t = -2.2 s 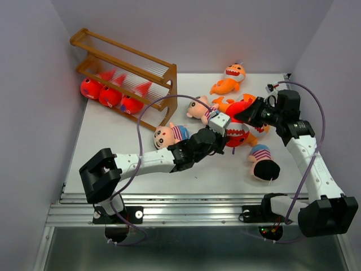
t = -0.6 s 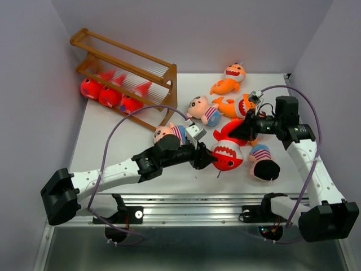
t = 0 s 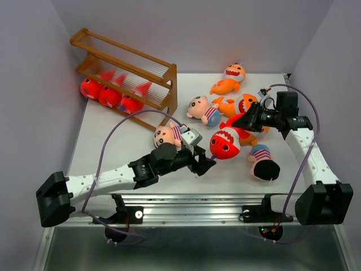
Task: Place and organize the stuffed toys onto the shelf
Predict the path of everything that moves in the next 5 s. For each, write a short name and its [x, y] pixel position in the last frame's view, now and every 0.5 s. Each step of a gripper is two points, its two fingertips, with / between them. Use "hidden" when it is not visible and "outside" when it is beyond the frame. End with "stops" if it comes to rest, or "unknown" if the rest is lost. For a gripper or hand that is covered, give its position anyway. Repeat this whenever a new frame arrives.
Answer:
red shark plush: [228, 139] [228, 138] [228, 137] [229, 136] [228, 136] [226, 138] [221, 144] [211, 148] [201, 146] [191, 145] [188, 147]
robot's left gripper: [206, 150]/[216, 161] [200, 143]/[215, 155] [205, 142]/[220, 155] [209, 143]/[224, 154] [218, 145]/[218, 145] [216, 148]/[216, 149] [210, 157]/[210, 157] [199, 161]/[199, 161] [187, 154]/[187, 154] [181, 160]/[182, 160] [179, 161]/[180, 161]
robot's right gripper: [232, 125]/[233, 125] [232, 124]/[233, 125] [232, 123]/[233, 124] [233, 123]/[234, 124] [233, 123]/[234, 124] [232, 125]/[233, 126] [230, 125]/[234, 129] [231, 128]/[237, 127] [233, 130]/[241, 125] [235, 136]/[243, 132] [236, 137]/[243, 132]

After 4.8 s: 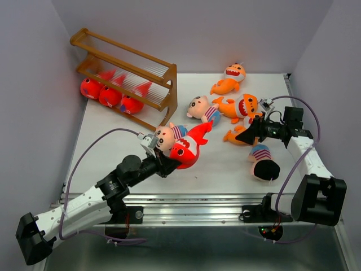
red shark plush: [189, 147] [187, 148] [180, 145] [168, 137] [147, 124] [140, 125] [147, 130] [151, 121] [154, 116] [156, 112] [157, 110]
robot's left gripper: [180, 161]/[180, 161] [178, 162]/[178, 162] [174, 159]/[174, 159] [166, 152]/[166, 152] [144, 136]/[144, 136] [141, 142]/[142, 142] [147, 144]/[147, 143] [148, 132]/[149, 132] [153, 124]/[153, 124] [154, 121]/[154, 121] [154, 119]/[156, 118]

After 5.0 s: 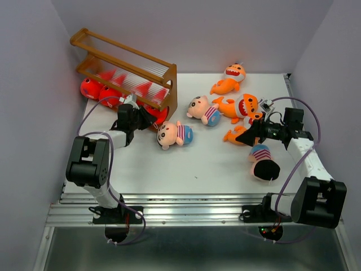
robot's left gripper: [154, 119]/[157, 118] [148, 122]/[157, 117] [141, 120]/[152, 115] [124, 114]/[141, 113] [124, 123]/[141, 126] [124, 124]/[141, 127] [121, 124]/[139, 126] stops
robot's right gripper: [236, 138]/[243, 132] [236, 138]/[243, 132] [236, 138]/[244, 132] [235, 145]/[242, 136] [236, 150]/[238, 140] [211, 144]/[217, 133] [194, 129]/[206, 124] [189, 125]/[202, 125] [184, 127]/[197, 129] [184, 137]/[192, 138] [190, 140]/[191, 140]

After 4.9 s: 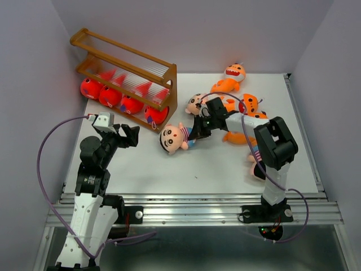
boy doll in striped shirt: [177, 138] [185, 142] [199, 144] [204, 144] [197, 140] [159, 115] [122, 100] [109, 84] [104, 72] [101, 65] [98, 64]
robot's left gripper: [120, 124]/[138, 126] [135, 128]/[150, 132] [172, 147]/[183, 152] [188, 148]/[199, 150] [191, 148]/[191, 148] [148, 121]/[148, 121] [115, 108]/[115, 108] [104, 92]/[104, 92] [100, 77]/[100, 77] [98, 69]/[98, 69] [89, 72]/[97, 71]
robot's right gripper: [189, 140]/[190, 140] [199, 136]/[200, 136] [215, 141]/[215, 141] [215, 142]/[216, 141] [214, 145]/[216, 140] [219, 143]/[226, 132] [225, 143]/[232, 134] stops

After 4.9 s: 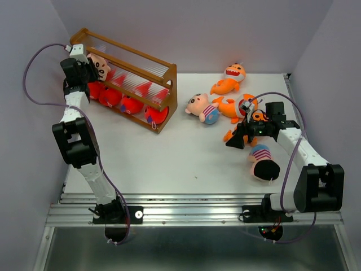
boy doll in striped shirt: [99, 64] [97, 64] [95, 64] [92, 64] [87, 64] stops
robot's left gripper: [90, 71]/[97, 70] [83, 73]/[96, 71] [78, 74]/[95, 70] [74, 73]/[91, 67] [71, 71]/[88, 65] [73, 74]/[86, 68] [93, 81]/[93, 81] [102, 108]/[107, 106] [87, 78]/[87, 78] [78, 75]/[78, 75] [81, 81]/[81, 81]

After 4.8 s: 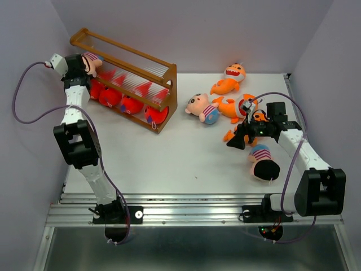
boy doll in striped shirt: [202, 108] [202, 108] [202, 108] [202, 108] [202, 108] [202, 108] [202, 108] [201, 109] [202, 113] [207, 133] [210, 155]
robot's left gripper: [81, 81]/[81, 81] [80, 78]/[80, 78] [82, 78]/[82, 78] [84, 76]/[85, 75] [68, 79]/[75, 68] [97, 105]/[109, 97] [109, 124]/[126, 122] [108, 126]/[125, 124] [111, 127]/[127, 125] [135, 129]/[149, 132] [164, 144]/[174, 148]
robot's right gripper: [226, 144]/[233, 133] [226, 144]/[233, 134] [226, 144]/[234, 134] [227, 144]/[234, 134] [227, 144]/[234, 133] [227, 142]/[235, 132] [210, 119]/[224, 114] [209, 115]/[221, 114] [211, 118]/[211, 118] [219, 128]/[219, 128] [225, 151]/[225, 150]

